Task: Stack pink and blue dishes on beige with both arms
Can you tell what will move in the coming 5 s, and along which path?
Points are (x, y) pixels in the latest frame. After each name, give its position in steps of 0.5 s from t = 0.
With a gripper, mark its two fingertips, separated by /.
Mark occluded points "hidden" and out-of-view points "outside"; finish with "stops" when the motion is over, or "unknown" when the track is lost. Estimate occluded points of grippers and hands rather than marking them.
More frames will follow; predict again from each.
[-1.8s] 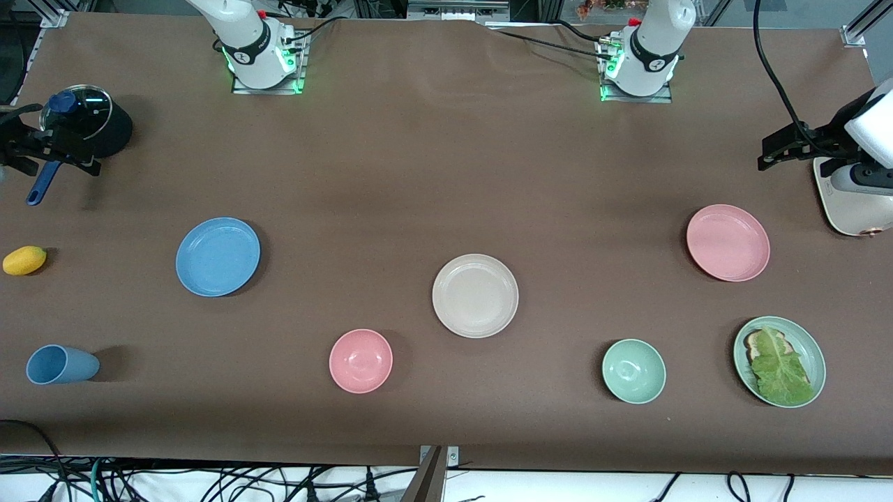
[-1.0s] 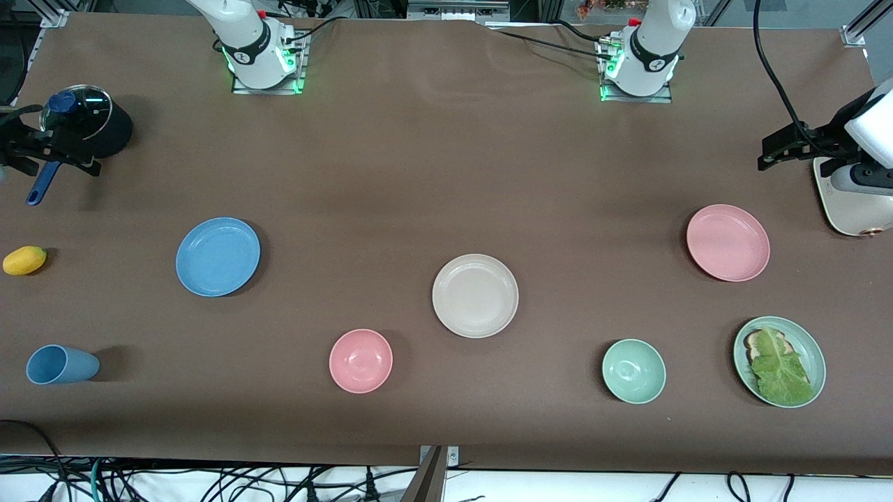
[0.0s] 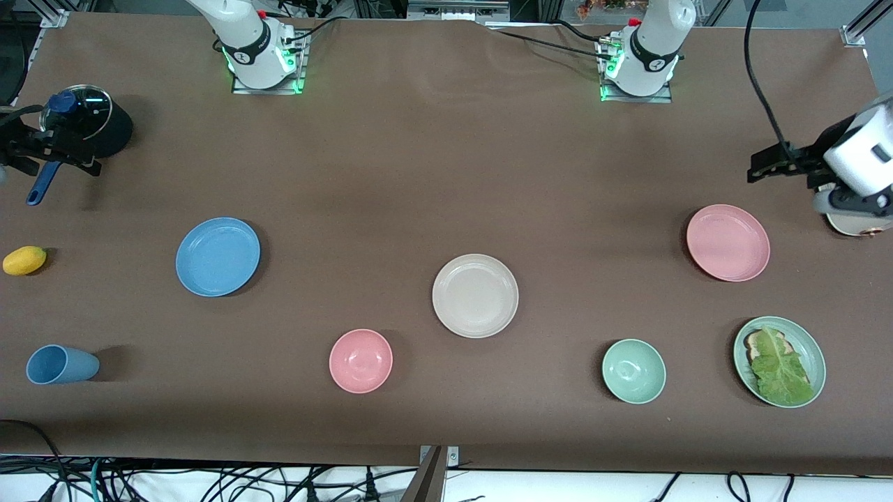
robot's left gripper: (751, 176)/(806, 182) (718, 222)/(767, 227) (707, 255)/(753, 259) (747, 267)/(784, 275) (770, 264)/(802, 277) (777, 256)/(803, 266) (777, 231)/(801, 238) (768, 228)/(791, 234) (749, 242)/(772, 247) (747, 243)/(769, 249) (745, 248)/(758, 251)

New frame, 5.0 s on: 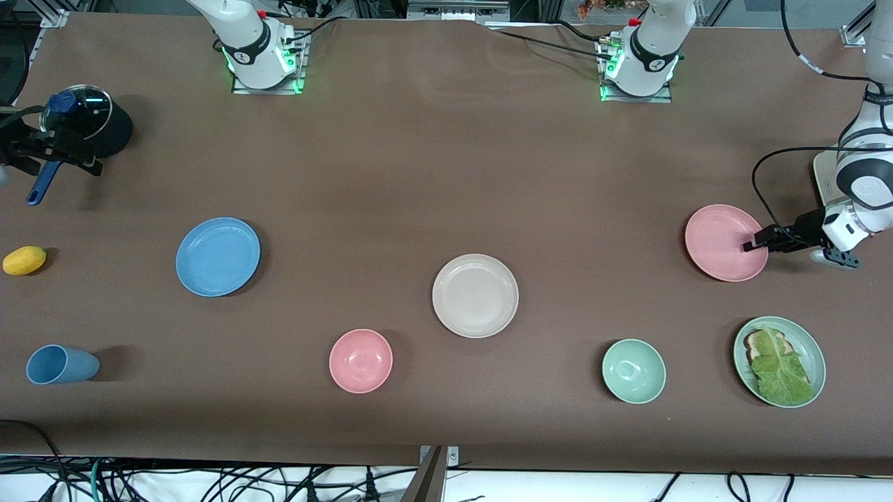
pink plate: (727, 243) (721, 243) (719, 249) (703, 255) (654, 264) (597, 270) (540, 276) (496, 283) (484, 292) (479, 298) (477, 294)
robot's left gripper: (745, 248)/(758, 252) (749, 252)/(752, 253) (752, 258)/(755, 259) (737, 269)/(739, 270) (688, 276)/(690, 277) (625, 280)/(627, 280) (561, 282)/(563, 282) (526, 281)/(528, 280) (517, 291)/(519, 291) stops

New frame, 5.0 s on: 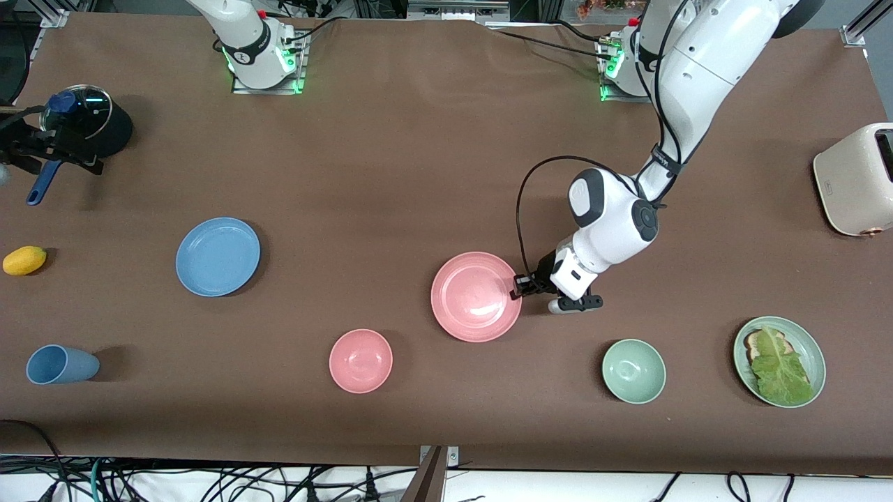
robot's left gripper: (511, 296)/(513, 296) (518, 283)/(521, 283) (520, 287)/(528, 287) (517, 288)/(533, 288) (517, 287)/(541, 288) (572, 272)/(609, 277) (645, 263)/(687, 270) (719, 246)/(765, 256) (755, 215)/(810, 225) (751, 173)/(810, 181) (750, 165)/(806, 172)
robot's right gripper: (41, 169)/(98, 170) (41, 169)/(98, 170) (41, 169)/(98, 170) (41, 169)/(98, 170) (42, 168)/(98, 168) (42, 165)/(98, 166) (66, 169)/(118, 170) (117, 218)/(157, 222) (138, 238)/(166, 240) (168, 249)/(190, 254) (175, 250)/(194, 254)

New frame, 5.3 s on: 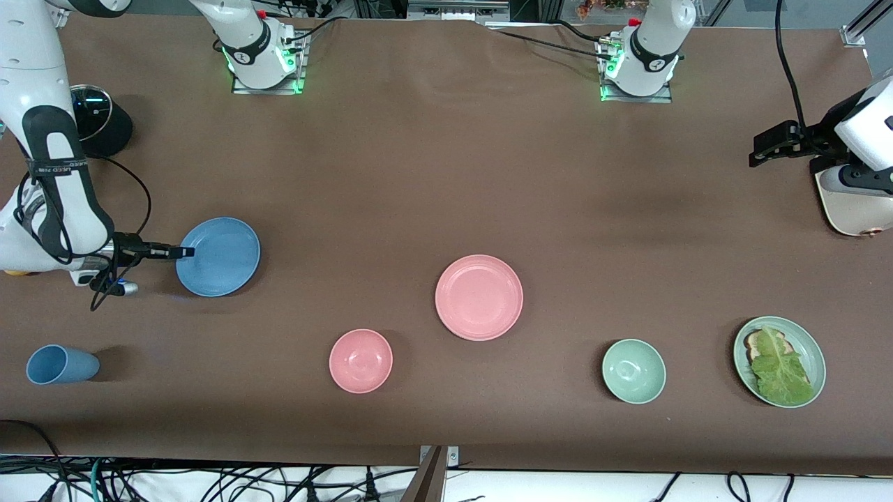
blue plate: (218, 257) (224, 261) (258, 264) (325, 273) (410, 287) (460, 287) (473, 288) (479, 296) stops
robot's right gripper: (185, 251)/(192, 252) (187, 253)/(189, 253) (209, 252)/(211, 253) (284, 254)/(286, 255) (382, 267)/(384, 268) (429, 268)/(431, 269) (437, 268)/(439, 268) (421, 272)/(443, 277) (335, 274)/(374, 283) (205, 257)/(249, 267) (121, 212)/(172, 222)

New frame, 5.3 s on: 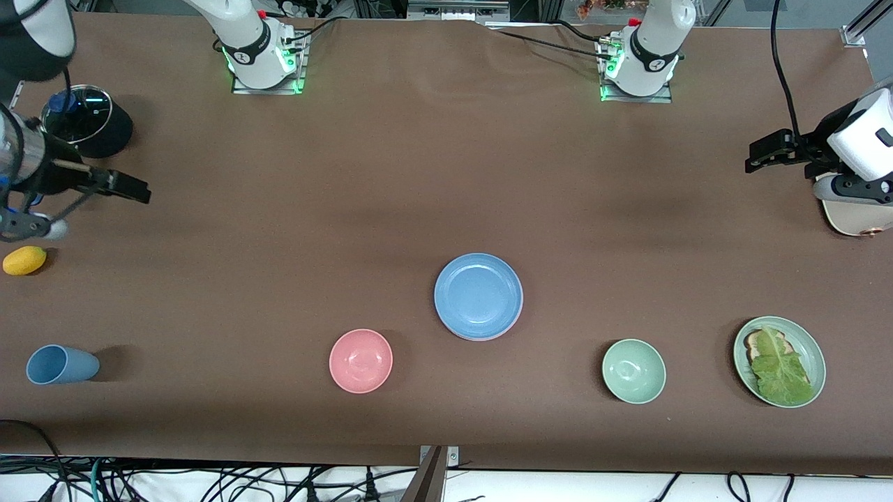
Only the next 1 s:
robot's right gripper: (92, 189)/(145, 199) (81, 168)/(134, 178) (77, 168)/(130, 177)

